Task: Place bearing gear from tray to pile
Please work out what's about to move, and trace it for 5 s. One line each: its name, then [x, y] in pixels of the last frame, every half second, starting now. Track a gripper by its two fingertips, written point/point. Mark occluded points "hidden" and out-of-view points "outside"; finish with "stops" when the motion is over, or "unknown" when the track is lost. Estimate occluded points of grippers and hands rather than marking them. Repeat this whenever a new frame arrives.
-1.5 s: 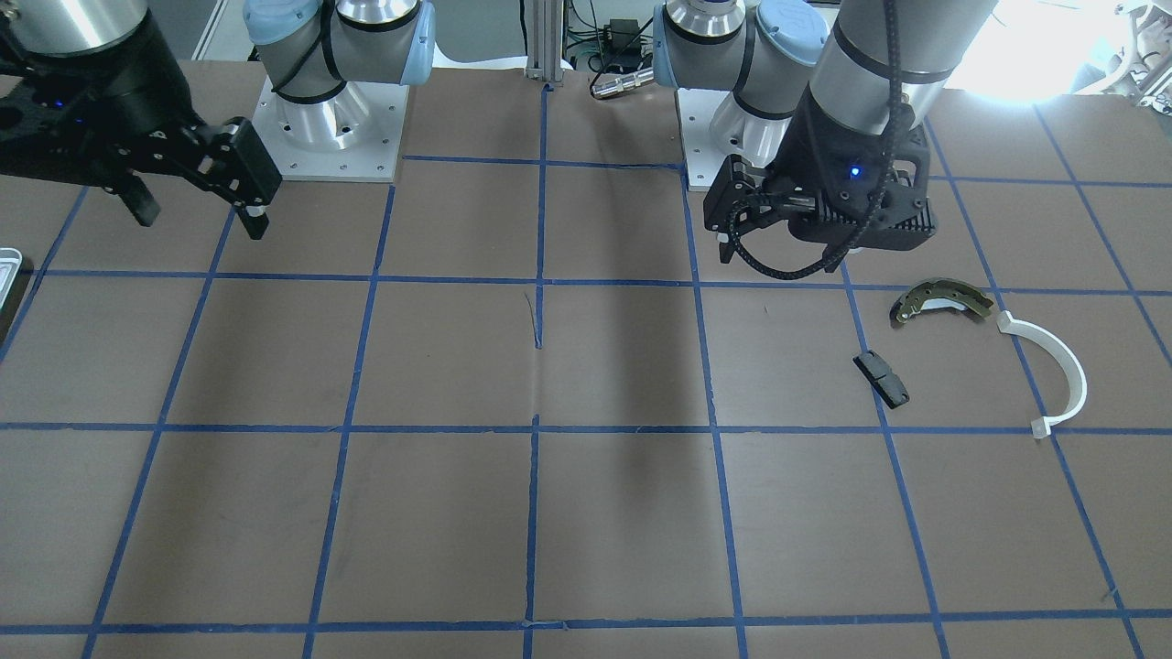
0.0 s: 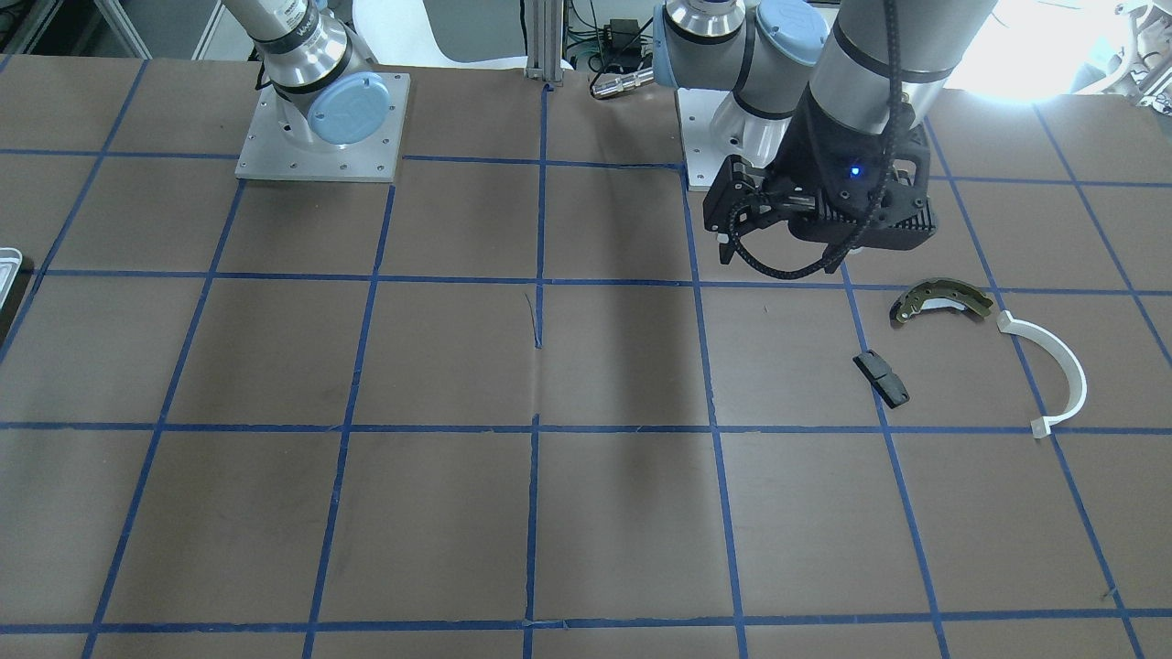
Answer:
robot's right gripper: outside outside outside outside outside outside [9, 254]/outside [224, 276]/[203, 273] [469, 358]/[451, 353] [552, 393]/[535, 387] [539, 390]/[492, 376]

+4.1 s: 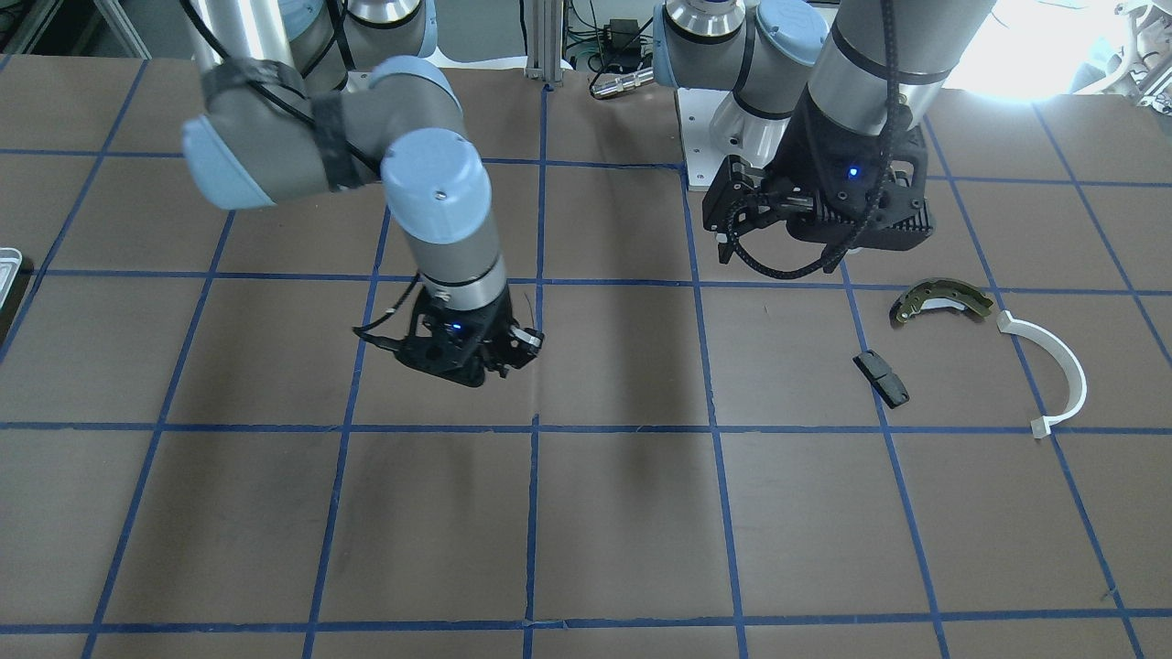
robot's left gripper: [821, 267]/[726, 259] [820, 267]/[726, 259] [815, 267]/[722, 259] [727, 353]/[640, 349] [609, 426]/[533, 421] [577, 426]/[509, 424] [580, 421]/[518, 421] [576, 421]/[534, 422] [572, 422]/[554, 422] [654, 413]/[636, 413] [830, 379]/[812, 379]
robot's right gripper: [497, 369]/[479, 364] [553, 394]/[535, 388] [524, 385]/[465, 367] [309, 324]/[225, 311] [56, 271]/outside outside outside outside outside outside outside

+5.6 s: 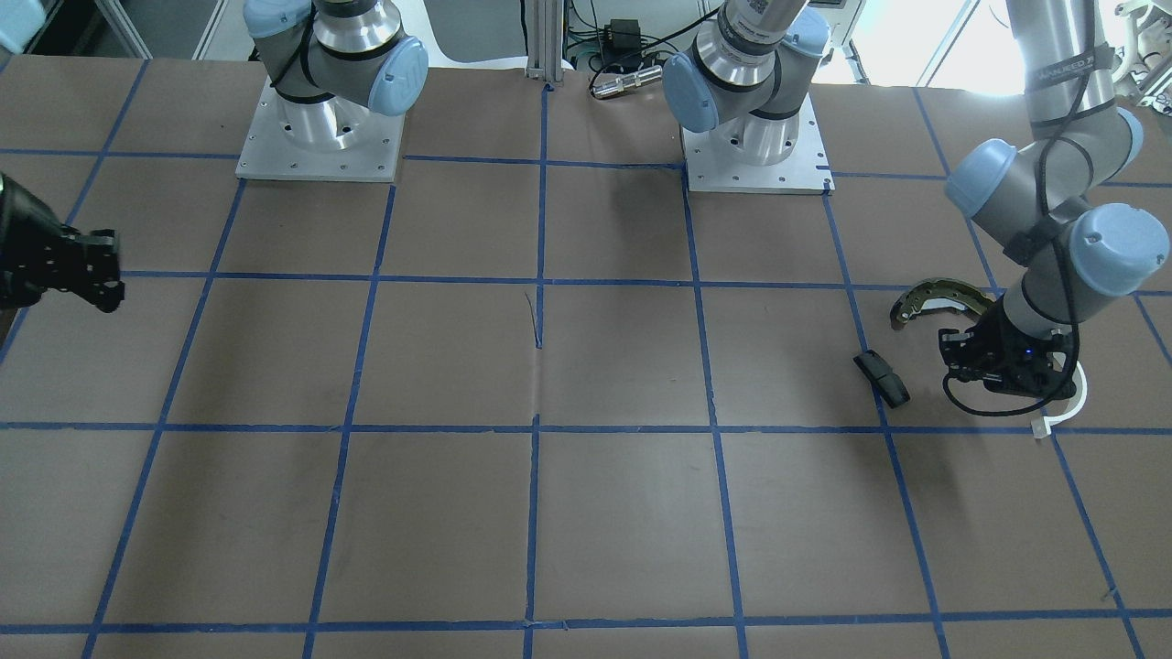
robot's left gripper: [975, 375]/[958, 373] [987, 374]/[971, 371] [987, 381]/[970, 378] [1004, 387]/[958, 382] [985, 387]/[925, 387] [892, 386]/[831, 394] [749, 386]/[683, 387] [648, 393]/[580, 394] [588, 397]/[522, 401] [579, 411]/[519, 416] [562, 415]/[530, 417]
robot's right gripper: [141, 293]/[121, 295] [331, 327]/[312, 325] [514, 394]/[498, 389] [550, 407]/[523, 399] [512, 403]/[442, 382] [398, 280]/[311, 264] [377, 235]/[284, 222] [367, 229]/[273, 222] [354, 208]/[256, 207] [354, 210]/[255, 211] [353, 218]/[252, 220]

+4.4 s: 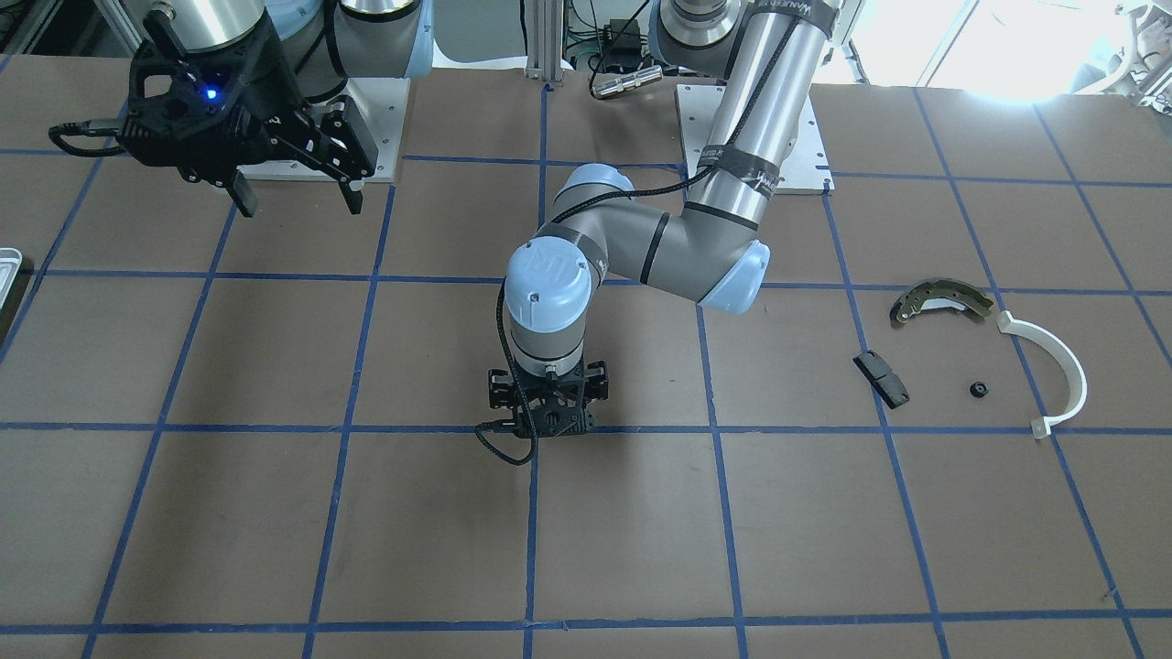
robot's left gripper: [580, 409]/[517, 414] [567, 414]/[526, 417] [557, 417]/[540, 418] [671, 413]/[653, 415] [856, 376]/[839, 378] [946, 376]/[930, 376] [958, 382]/[943, 383] [962, 391]/[947, 391] [970, 390]/[953, 390] [1004, 390]/[962, 391] [985, 378]/[934, 376]

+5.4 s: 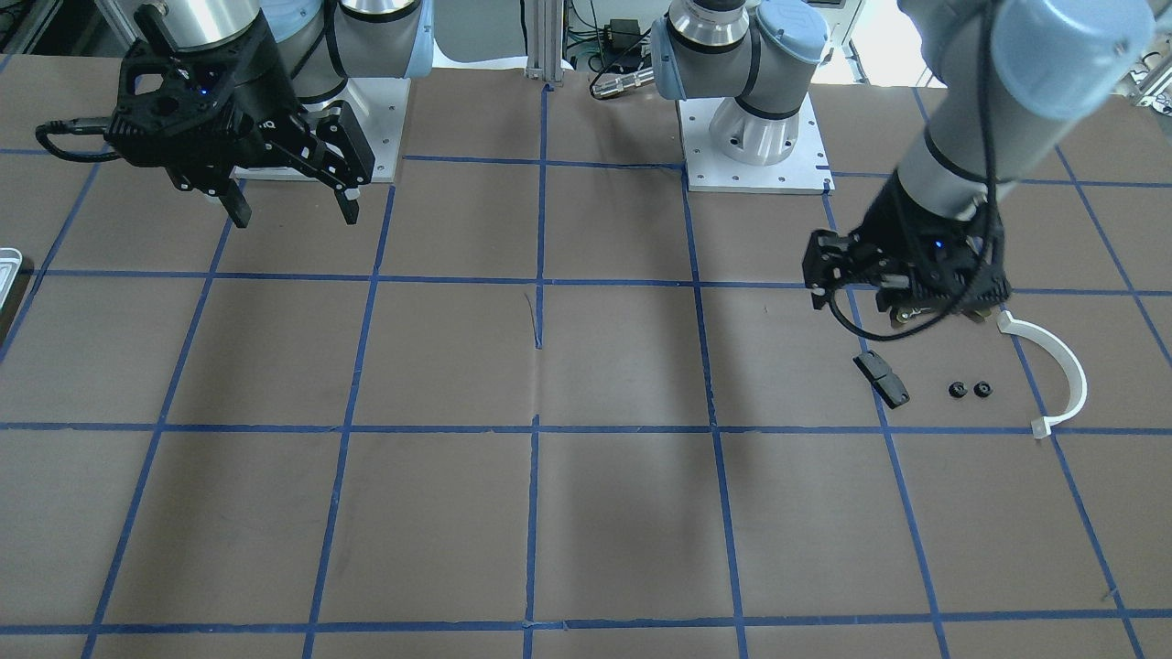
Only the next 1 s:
robot's left gripper: [876, 305]/[816, 303] [780, 238]/[719, 235] [807, 237]/[740, 235]

